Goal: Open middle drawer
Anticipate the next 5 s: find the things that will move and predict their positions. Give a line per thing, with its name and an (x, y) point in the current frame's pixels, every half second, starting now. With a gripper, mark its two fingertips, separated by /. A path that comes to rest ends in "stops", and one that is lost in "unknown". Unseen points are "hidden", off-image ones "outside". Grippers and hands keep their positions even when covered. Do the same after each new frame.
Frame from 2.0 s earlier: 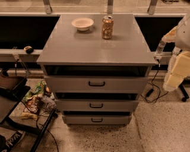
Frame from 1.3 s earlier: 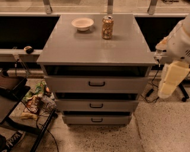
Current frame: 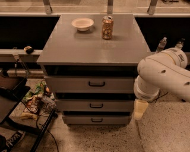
grey drawer with black handle: (96, 103) (96, 103) (96, 103) (96, 103) (96, 103) (96, 103) (96, 103) (96, 104) (96, 106) (96, 107) (96, 108)
robot gripper: (137, 118)/(136, 114) (136, 121)/(135, 116) (132, 126)/(130, 121) (127, 129)/(126, 124) (124, 126)/(124, 121) (122, 122)/(122, 118) (119, 119)/(119, 115) (118, 116)/(119, 111) (120, 112)/(121, 108) (120, 112)/(121, 109) (120, 113)/(121, 110)

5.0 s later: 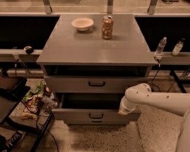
grey drawer with black handle: (96, 108) (96, 108) (96, 109) (97, 109) (97, 109) (96, 111) (96, 114) (96, 114) (96, 114) (96, 116) (96, 118)
robot gripper: (120, 113)/(121, 110) (119, 117)/(120, 112) (118, 126)/(119, 119) (119, 128)/(120, 122) (122, 136)/(123, 129) (124, 127)/(125, 122) (125, 129)/(126, 123) (125, 128)/(126, 123) (125, 128)/(126, 123) (126, 132)/(127, 127) (127, 136)/(128, 131)

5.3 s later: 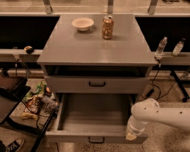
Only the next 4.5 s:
grey drawer with black handle: (96, 119) (96, 121) (96, 123) (96, 124) (96, 126) (96, 128) (96, 131) (96, 133) stops
robot gripper: (128, 139)/(129, 133) (129, 142)/(130, 137) (130, 146)/(130, 140) (131, 149)/(131, 143) (132, 151)/(132, 146) outside outside outside outside outside

